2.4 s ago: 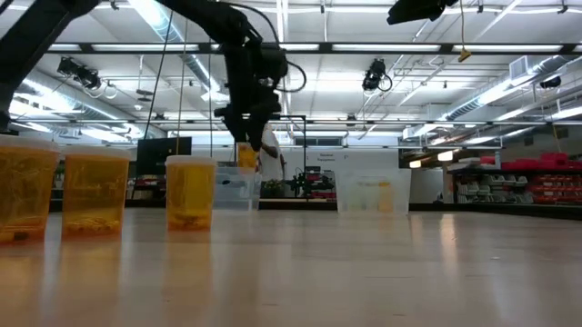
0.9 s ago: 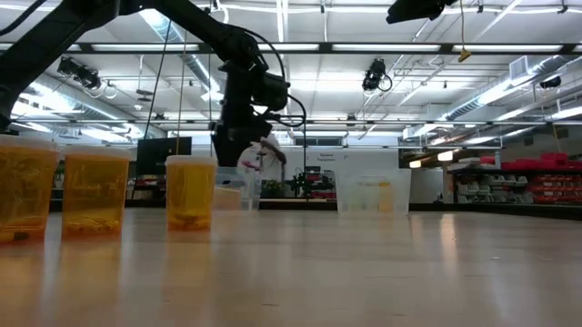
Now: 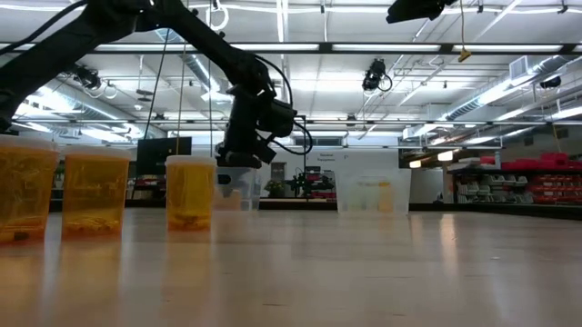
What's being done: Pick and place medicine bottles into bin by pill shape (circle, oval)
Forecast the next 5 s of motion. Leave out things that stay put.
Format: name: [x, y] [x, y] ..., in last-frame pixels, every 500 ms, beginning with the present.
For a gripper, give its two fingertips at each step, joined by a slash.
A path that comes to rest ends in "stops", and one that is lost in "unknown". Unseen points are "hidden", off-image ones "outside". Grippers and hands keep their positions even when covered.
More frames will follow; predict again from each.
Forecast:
amber pill bottle with white cap: [228, 198] [229, 198] [229, 198] [228, 198] [227, 198] [227, 198] [227, 198] [226, 199] [227, 194] [242, 166] [275, 115]
robot's left gripper: [222, 192]/[226, 197] [226, 195]/[230, 200] [228, 195]/[230, 200] [220, 194]/[220, 197] [233, 178]/[233, 179] [226, 182]/[228, 185] [231, 184]/[235, 187] [212, 204]/[214, 210] [213, 205]/[214, 209] [226, 173]/[228, 175] [268, 124]/[270, 122]
robot's right gripper: [389, 15]/[388, 22] [389, 15]/[388, 22] [389, 15]/[388, 22] [389, 15]/[388, 22] [389, 15]/[388, 22] [390, 15]/[388, 22] [389, 15]/[388, 22] [388, 12]/[386, 19] [388, 12]/[386, 19] [377, 28]/[376, 32] [367, 52]/[363, 57]

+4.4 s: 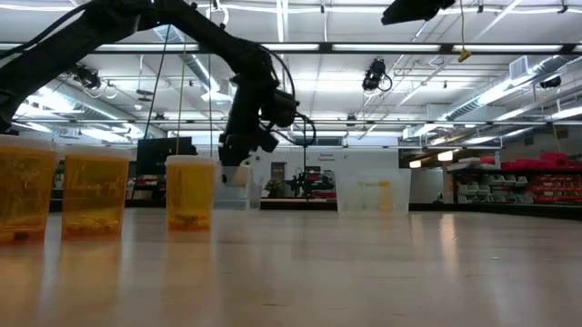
amber pill bottle with white cap: [235, 176] [269, 123] [296, 84] [303, 79] [309, 74] [315, 71] [315, 71] [316, 74] [319, 76] [329, 72] [334, 48]
robot's left gripper: [223, 182]/[225, 185] [257, 134]/[260, 133] [290, 99]/[291, 96] [303, 90]/[302, 88] [304, 87]/[304, 87] [312, 85]/[312, 85] [312, 85]/[312, 85] [312, 85]/[312, 86] [320, 64]/[323, 63] [299, 51]/[301, 44] [285, 73]/[287, 70]
robot's right gripper: [385, 18]/[383, 24] [367, 42]/[363, 48] [344, 70]/[341, 75] [328, 72]/[326, 80] [328, 67]/[324, 74] [325, 62]/[323, 68] [325, 63]/[324, 67] [326, 67]/[325, 70] [326, 69]/[326, 72] [341, 68]/[340, 72] [349, 43]/[344, 49]

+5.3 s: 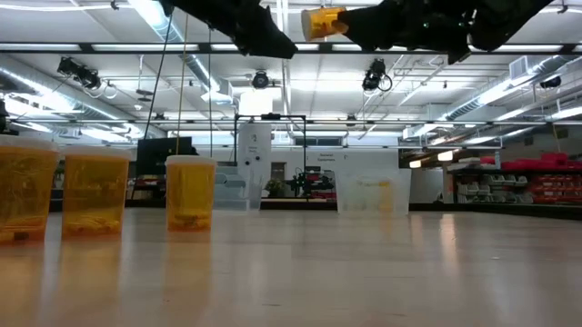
amber pill bottle with white cap: [324, 23] [323, 12] [322, 6] [322, 8] [318, 19] [306, 46] [269, 102] [248, 151] [232, 175] [216, 190] [204, 193]
robot's left gripper: [293, 55]/[297, 49] [309, 44]/[313, 35] [317, 20]/[321, 11] [317, 16]/[321, 9] [316, 20]/[320, 12] [303, 52]/[308, 48] [265, 103]/[272, 102] [244, 151]/[256, 149] [225, 171]/[239, 171] [208, 188]/[221, 190] [197, 189]/[209, 191]
robot's right gripper: [338, 16]/[332, 24] [335, 3]/[329, 12] [334, 1]/[329, 10] [334, 2]/[329, 11] [333, 8]/[327, 20] [348, 14]/[344, 29] [375, 14]/[370, 29] stops

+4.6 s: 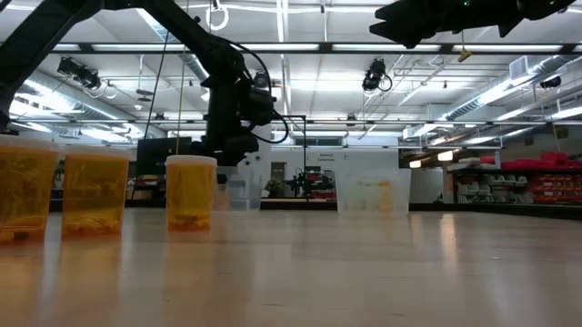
amber pill bottle with white cap: [213, 193] [202, 193] [197, 193] [197, 193] [197, 193] hidden hidden hidden hidden hidden hidden
robot's left gripper: [208, 190]/[221, 191] [194, 189]/[205, 190] [181, 185]/[192, 187] [186, 187]/[198, 188] [193, 189]/[204, 189] [228, 155]/[239, 152] [244, 131]/[248, 124] [219, 138]/[211, 131] [207, 140]/[192, 130] [210, 155]/[187, 145] [198, 175]/[170, 173]

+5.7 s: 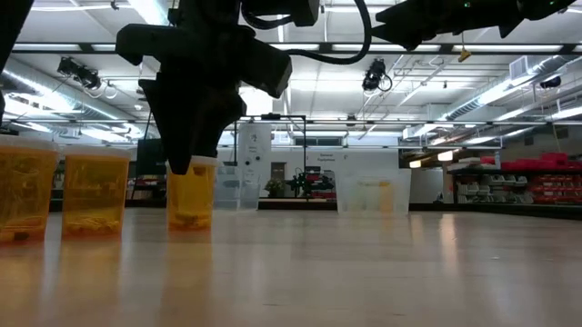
amber pill bottle with white cap: [190, 193] [215, 153] [253, 133] [255, 140] [257, 147] [246, 151] [239, 154] [238, 170] [238, 181] [240, 190] [242, 194]
robot's left gripper: [198, 175]/[180, 174] [220, 141]/[204, 134] [253, 122]/[246, 118] [252, 134]/[251, 133] [254, 140]/[256, 141] [241, 145]/[247, 146] [235, 148]/[244, 149] [233, 157]/[242, 159] [233, 170]/[242, 172] [236, 178]/[245, 181] [237, 180]/[247, 183]

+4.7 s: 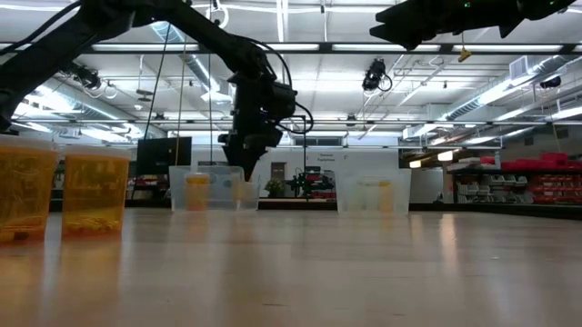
robot's left gripper: [237, 179]/[246, 182] [237, 179]/[247, 183] [235, 173]/[245, 176] [233, 141]/[240, 140] [245, 105]/[244, 98] [223, 100]/[207, 97] [180, 151]/[160, 154] [159, 141]/[129, 141] [175, 148]/[154, 148] [150, 155]/[143, 145] [124, 161]/[116, 150]

